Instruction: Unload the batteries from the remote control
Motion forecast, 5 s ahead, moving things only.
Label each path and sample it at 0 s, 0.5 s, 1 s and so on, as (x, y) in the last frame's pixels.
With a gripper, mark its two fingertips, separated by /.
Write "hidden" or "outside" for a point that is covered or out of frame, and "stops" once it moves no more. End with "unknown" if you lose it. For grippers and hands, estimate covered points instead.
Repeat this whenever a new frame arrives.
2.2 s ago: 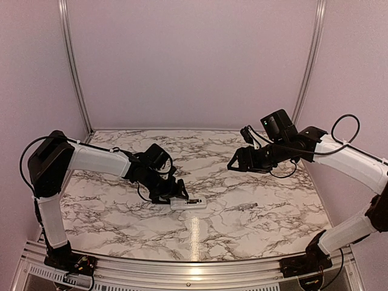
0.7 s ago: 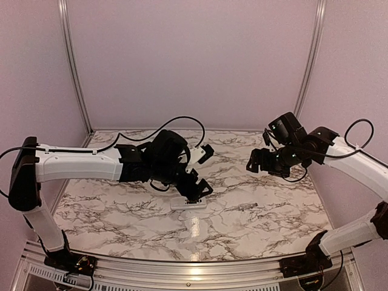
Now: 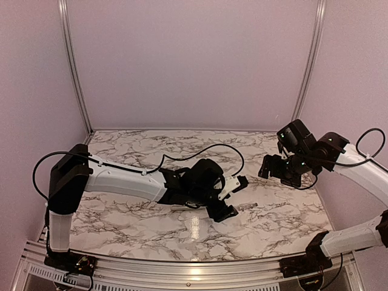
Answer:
clear-handled screwdriver: (241, 207) (241, 207) (241, 207) (241, 207) (241, 207) (241, 206) (242, 204) (240, 199) (242, 185) stops
robot's left gripper: (228, 197)/(236, 214) (230, 203)/(235, 217) (232, 206)/(236, 215) (233, 208)/(235, 213) (234, 209)/(235, 212) (234, 210)/(235, 211) (232, 209)/(232, 210) (230, 201)/(231, 202) (229, 188)/(230, 189) stops
robot's right gripper: (259, 174)/(281, 181) (259, 177)/(280, 183) (256, 178)/(277, 184) (256, 178)/(278, 183) (256, 178)/(278, 183) (255, 178)/(277, 183) (255, 171)/(276, 177) (253, 169)/(274, 176) (250, 167)/(263, 181) (245, 174)/(253, 188) (242, 176)/(246, 184)

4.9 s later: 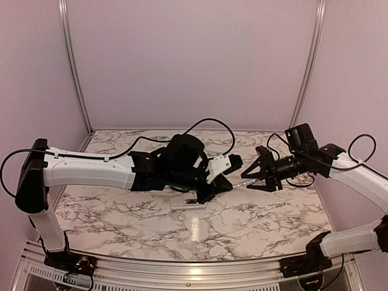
clear-handled screwdriver: (243, 184) (244, 184) (234, 185) (237, 178) (240, 171) (243, 166) stops
robot's left gripper: (230, 186)/(231, 188) (231, 187)/(231, 189) (219, 164)/(228, 187) (213, 159)/(216, 173) (231, 167)/(233, 174) (236, 172)/(236, 173) (233, 171)/(234, 172) stops
robot's right gripper: (242, 176)/(247, 185) (243, 178)/(244, 180) (243, 175)/(244, 177) (243, 165)/(244, 166) (242, 160)/(243, 162) (242, 159)/(243, 161) (240, 157)/(243, 169) (238, 159)/(242, 170) stops

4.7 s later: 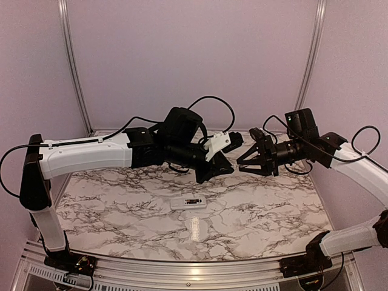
clear-handled screwdriver: (242, 166) (242, 167) (242, 167) (242, 167) (242, 168) (241, 170) (241, 175) (241, 179) (242, 182) stops
robot's left gripper: (232, 169)/(233, 171) (232, 170)/(233, 172) (232, 172)/(232, 173) (231, 171)/(232, 173) (231, 171)/(232, 173) (217, 165)/(223, 194) (186, 182)/(194, 209) (166, 187)/(175, 210) (173, 192)/(179, 212) (179, 196)/(183, 212) (179, 199)/(182, 214)
robot's right gripper: (237, 162)/(239, 168) (237, 161)/(239, 168) (237, 162)/(239, 168) (237, 163)/(238, 167) (237, 164)/(238, 166) (239, 165)/(240, 167) (242, 170)/(243, 171) (243, 174)/(245, 176) stops

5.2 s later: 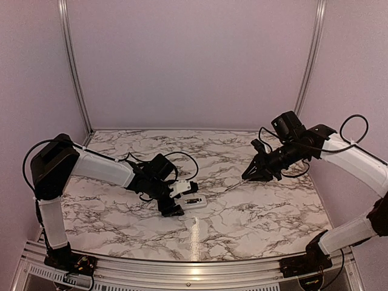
white remote control: (189, 203) (189, 203) (189, 203) (189, 203) (192, 190) (193, 182) (193, 184) (200, 191) (208, 198) (207, 194) (207, 189)
clear-handled screwdriver: (239, 184) (241, 184) (240, 184) (239, 184) (238, 180) (239, 176) (242, 175) (243, 177) (239, 182) (236, 181) (233, 179)
robot's left gripper: (179, 198)/(182, 214) (178, 198)/(181, 213) (178, 200)/(181, 211) (178, 200)/(181, 211) (178, 189)/(183, 199) (181, 181)/(186, 189) (180, 185)/(187, 193) (187, 192)/(193, 201) (193, 198)/(199, 209) (192, 189)/(197, 202) (193, 187)/(198, 200)
robot's right gripper: (243, 177)/(245, 179) (243, 178)/(245, 180) (242, 177)/(244, 179) (241, 177)/(243, 179) (240, 173)/(242, 175) (241, 170)/(243, 171) (245, 169)/(247, 170) (247, 172)/(249, 173) (241, 176)/(243, 177) (236, 175)/(238, 176) (235, 174)/(237, 175)

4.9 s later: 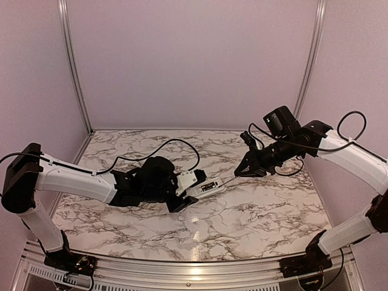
clear-handled screwdriver: (233, 179) (230, 174) (230, 174) (231, 174) (230, 176) (229, 175) (227, 175) stops
robot's right gripper: (235, 174)/(237, 174) (234, 168)/(236, 169) (233, 169)/(236, 169) (233, 170)/(235, 170) (233, 170)/(235, 170) (231, 171)/(233, 171) (225, 172)/(228, 172) (226, 170)/(229, 170) (225, 172)/(228, 172) stops

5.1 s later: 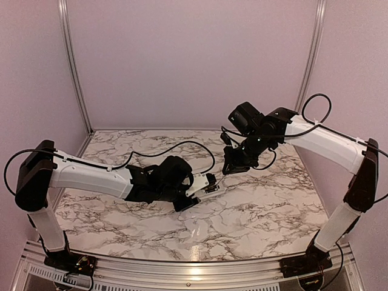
robot's right gripper: (223, 173)/(226, 173) (223, 173)/(226, 173) (224, 174)/(226, 174) (224, 174)/(227, 174) (225, 172)/(228, 172) (225, 172)/(228, 171) (223, 176)/(226, 175) (230, 173)/(233, 174) (230, 175)/(233, 175) (231, 167)/(233, 168) (226, 172)/(229, 172)

